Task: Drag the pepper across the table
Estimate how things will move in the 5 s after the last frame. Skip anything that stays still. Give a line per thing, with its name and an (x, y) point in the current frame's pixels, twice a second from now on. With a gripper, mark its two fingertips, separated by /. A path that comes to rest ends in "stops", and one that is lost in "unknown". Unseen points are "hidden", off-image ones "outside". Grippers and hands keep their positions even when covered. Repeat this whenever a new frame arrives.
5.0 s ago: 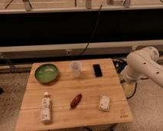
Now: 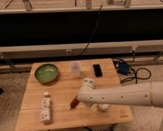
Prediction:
red pepper: (76, 101) (76, 102) (76, 102) (76, 102) (77, 103) (77, 103) (77, 103) (77, 104) stops
robot's right gripper: (94, 112)/(82, 98) (93, 110)/(80, 97) (92, 108)/(79, 96) (91, 107)/(77, 96) (89, 104)/(79, 97) (86, 101)/(82, 98) (85, 99)/(84, 99) (86, 99)/(85, 99) stops

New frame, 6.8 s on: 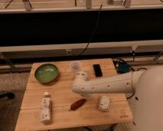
red pepper: (78, 104) (78, 104) (78, 104) (78, 104) (78, 104) (78, 105) (78, 106) (81, 106) (84, 106) (86, 105) (88, 104)
robot's right gripper: (89, 99)/(87, 99) (89, 99)/(88, 99) (93, 99)/(83, 98) (94, 101)/(78, 96) (94, 103)/(77, 97) (92, 107)/(76, 101) (86, 107)/(77, 104) (82, 105)/(81, 105) (86, 104)/(85, 104) (88, 103)/(87, 103) (89, 102)/(88, 102)

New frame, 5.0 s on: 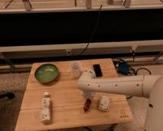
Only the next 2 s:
red pepper: (88, 104) (89, 104) (91, 103) (92, 104) (92, 104)
robot's right gripper: (89, 102)/(88, 102) (90, 101)/(89, 101) (91, 101)/(90, 101) (92, 101)/(91, 101) (93, 101)/(92, 102)

